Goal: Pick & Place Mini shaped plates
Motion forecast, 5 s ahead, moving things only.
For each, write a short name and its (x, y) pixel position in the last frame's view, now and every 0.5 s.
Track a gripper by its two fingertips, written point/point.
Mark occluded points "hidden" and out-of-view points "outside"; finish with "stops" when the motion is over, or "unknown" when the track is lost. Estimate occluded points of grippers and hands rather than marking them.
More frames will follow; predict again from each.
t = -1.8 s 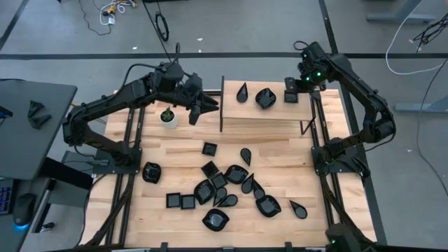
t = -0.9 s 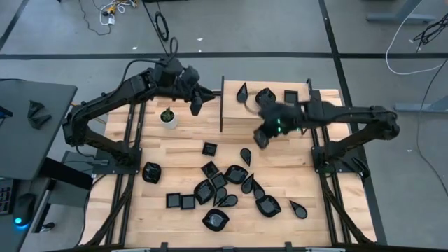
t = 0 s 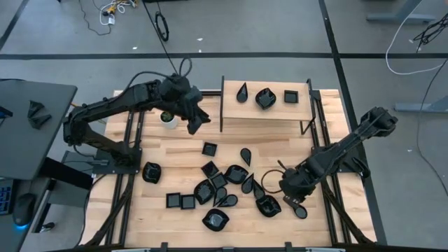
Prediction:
black teardrop plate: (299, 210) (299, 210) (299, 210) (289, 207) (268, 175) (251, 147) (248, 138) (247, 138) (246, 134) (246, 116) (245, 98)
robot's left gripper: (209, 118)/(210, 122) (213, 129)/(216, 134) (216, 126)/(218, 130) (216, 125)/(218, 130) (226, 128)/(228, 134) (237, 135)/(241, 145) (242, 133)/(246, 141) (243, 133)/(244, 136) (243, 134)/(243, 136) (240, 121)/(241, 121) (246, 95)/(247, 96)
robot's right gripper: (299, 202)/(303, 198) (302, 209)/(304, 206) (299, 209)/(301, 207) (295, 206)/(295, 206) (268, 179)/(268, 179) (253, 142)/(253, 142) (251, 138)/(251, 138) (249, 138)/(250, 138) (247, 144)/(250, 141) (261, 149)/(265, 145) (262, 148)/(266, 146)

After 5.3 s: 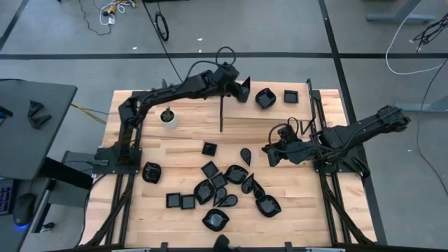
robot's left gripper: (242, 89)/(243, 89) (240, 92)/(242, 93) (239, 92)/(243, 94) (239, 96)/(240, 97) (242, 97)/(242, 97) (237, 93)/(237, 93) (213, 118)/(213, 119) (197, 143)/(197, 144) (190, 163)/(190, 164) (191, 164)/(192, 164) (190, 171)/(190, 172)
robot's right gripper: (262, 149)/(265, 146) (262, 147)/(265, 145) (262, 147)/(265, 145) (262, 147)/(265, 145) (261, 146)/(264, 144) (261, 146)/(264, 144) (261, 152)/(264, 149) (261, 165)/(264, 162) (265, 181)/(269, 178) (264, 195)/(267, 192) (247, 191)/(247, 186)

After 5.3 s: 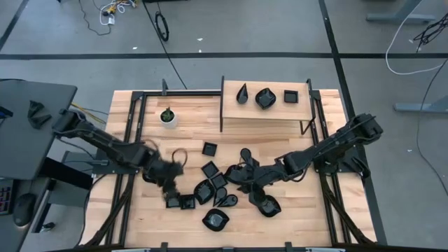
black square plate: (173, 200) (173, 200) (173, 200) (172, 200) (170, 202) (189, 180) (230, 161) (244, 165) stops
robot's left gripper: (176, 194)/(176, 194) (167, 200)/(167, 204) (160, 198)/(165, 201) (167, 200)/(170, 201) (165, 199)/(166, 199) (186, 177)/(186, 177) (233, 157)/(233, 157) (243, 160)/(243, 160) stops
robot's right gripper: (237, 190)/(237, 186) (242, 194)/(242, 190) (240, 191)/(240, 186) (240, 191)/(240, 186) (247, 187)/(248, 183) (246, 177)/(245, 172) (251, 165)/(249, 159) (252, 175)/(248, 166) (254, 175)/(251, 169) (249, 175)/(248, 169) (247, 174)/(247, 173)

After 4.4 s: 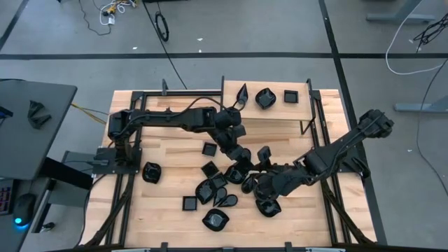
black square plate: (244, 166) (245, 166) (246, 171) (265, 165) (290, 131) (292, 102) (292, 96) stops
robot's left gripper: (242, 162)/(242, 162) (243, 161)/(243, 161) (248, 156)/(249, 158) (245, 149)/(247, 152) (248, 164)/(249, 169) (248, 166)/(249, 171) (248, 166)/(249, 171) (248, 163)/(250, 168) (248, 163)/(250, 168) (248, 158)/(250, 163) (208, 157)/(209, 163)
robot's right gripper: (250, 174)/(248, 169) (247, 174)/(247, 173) (248, 180)/(248, 180) (265, 178)/(265, 178) (295, 122)/(295, 122) (289, 100)/(289, 100) (289, 98)/(289, 98) (289, 102)/(289, 99) (290, 97)/(293, 91) (274, 112)/(276, 109) (267, 160)/(267, 159)

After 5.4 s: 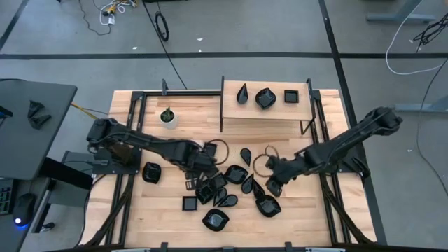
black leaf-shaped plate: (268, 206) (268, 206) (269, 207) (268, 196) (257, 123) (267, 94) (265, 97) stops
robot's left gripper: (194, 166)/(196, 173) (180, 172)/(182, 177) (181, 176)/(183, 182) (182, 175)/(185, 181) (187, 172)/(190, 177) (189, 171)/(192, 177) (190, 171)/(192, 177) (189, 171)/(192, 176) (185, 176)/(188, 181) (193, 179)/(196, 183) (190, 186)/(193, 190)
robot's right gripper: (266, 186)/(267, 184) (269, 200)/(270, 193) (267, 201)/(267, 199) (270, 196)/(270, 196) (265, 111)/(265, 111) (274, 95)/(274, 95) (273, 95)/(275, 96) (274, 90)/(280, 90) (266, 110)/(270, 107) (261, 138)/(264, 135) (251, 174)/(252, 172)

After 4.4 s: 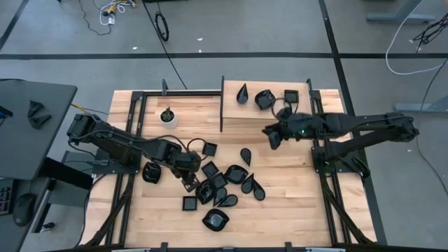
robot's left gripper: (191, 178)/(194, 183) (192, 184)/(195, 188) (180, 175)/(183, 180) (179, 170)/(182, 175) (176, 173)/(178, 179) (175, 173)/(178, 179) (185, 171)/(187, 176) (188, 175)/(190, 180) (193, 172)/(196, 177) (223, 166)/(226, 171) (240, 154)/(245, 158)
robot's right gripper: (262, 131)/(265, 128) (254, 170)/(256, 168) (241, 167)/(241, 167) (253, 165)/(253, 165) (254, 164)/(255, 164) (252, 147)/(252, 147) (259, 160)/(259, 160) (252, 148)/(252, 148) (248, 150)/(248, 150) (267, 173)/(267, 173) (278, 174)/(278, 174)

